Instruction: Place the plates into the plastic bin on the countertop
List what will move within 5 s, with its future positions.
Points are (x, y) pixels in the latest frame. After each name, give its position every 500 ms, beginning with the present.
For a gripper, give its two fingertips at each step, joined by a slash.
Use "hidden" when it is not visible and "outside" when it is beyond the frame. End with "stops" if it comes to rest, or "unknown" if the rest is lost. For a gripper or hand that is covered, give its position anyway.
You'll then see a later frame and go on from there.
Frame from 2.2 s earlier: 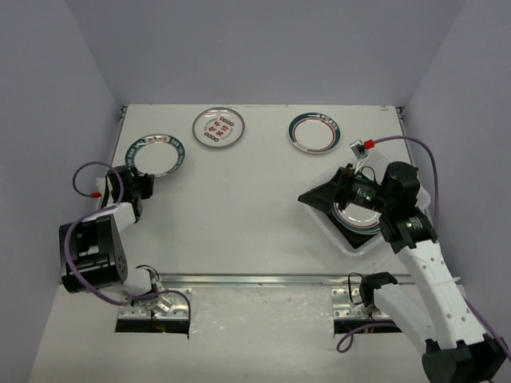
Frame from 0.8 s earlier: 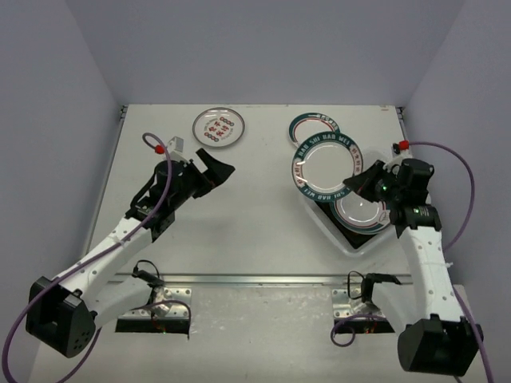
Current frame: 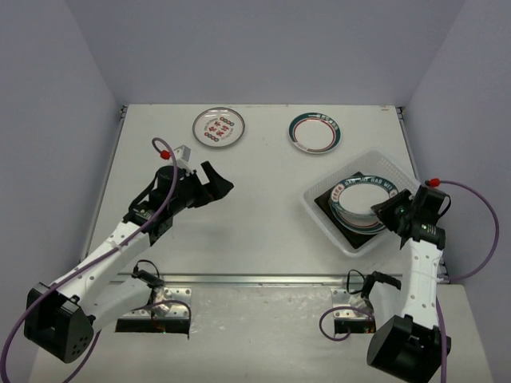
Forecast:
white plate with red characters: (218, 127) (218, 127) (218, 127) (218, 127) (221, 125) (226, 145) (248, 170) (270, 187) (312, 191) (373, 191) (367, 202)
robot's left gripper: (209, 191)/(231, 186) (211, 192)/(232, 187) (214, 188)/(235, 176) (197, 161)/(209, 142) (207, 140)/(207, 140) (203, 156)/(203, 156) (234, 185)/(234, 185) (245, 197)/(245, 197) (219, 185)/(235, 178) (211, 197)/(232, 191) (217, 197)/(237, 193)
robot's right gripper: (373, 207)/(376, 211) (377, 196)/(395, 215) (363, 188)/(384, 203) (322, 201)/(324, 195) (324, 212)/(327, 200) (321, 195)/(326, 191) (297, 177)/(312, 183) (295, 185)/(296, 185) (368, 178)/(368, 178) (390, 204)/(390, 204) (379, 202)/(395, 220)

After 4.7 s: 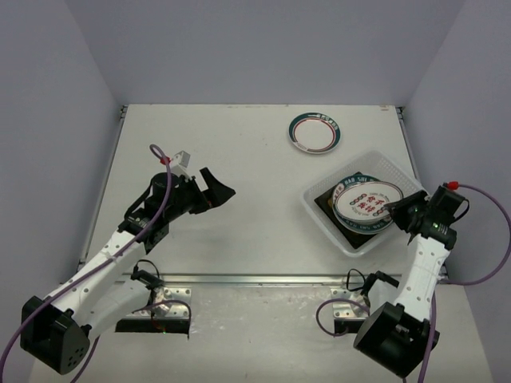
plate with green and red rings: (315, 132) (315, 132) (315, 132) (315, 132) (315, 132) (315, 132) (282, 154) (254, 157) (288, 167) (350, 177) (367, 201)
robot's left gripper: (213, 197)/(233, 192) (222, 198)/(241, 193) (232, 193)/(250, 185) (264, 154)/(279, 141) (288, 141)/(301, 129) (296, 140)/(296, 139) (262, 162)/(262, 162) (225, 168)/(225, 168) (226, 186)/(229, 184) (195, 171)/(217, 167) (190, 193)/(214, 194)
robot's right gripper: (387, 205)/(389, 209) (374, 201)/(394, 218) (367, 193)/(388, 210) (348, 176)/(374, 176) (344, 169)/(374, 171) (321, 180)/(346, 177) (302, 175)/(322, 173) (281, 153)/(300, 154) (280, 168)/(280, 168) (386, 179)/(386, 179) (387, 199)/(399, 213)

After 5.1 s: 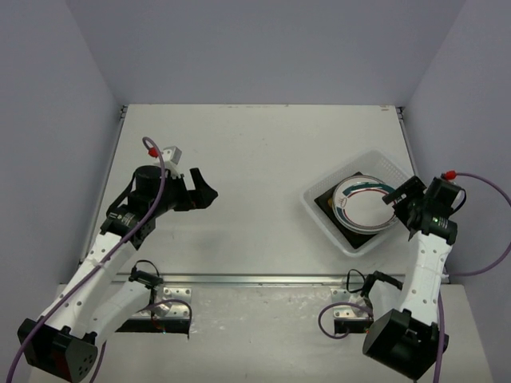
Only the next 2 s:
robot's left gripper: (190, 193)/(215, 194) (190, 193)/(215, 192) (143, 157)/(176, 151) (100, 177)/(136, 169) (112, 174)/(147, 167)
robot's right gripper: (386, 197)/(401, 215) (377, 189)/(402, 205) (356, 185)/(389, 185) (401, 215)/(442, 217) (392, 217)/(431, 217)

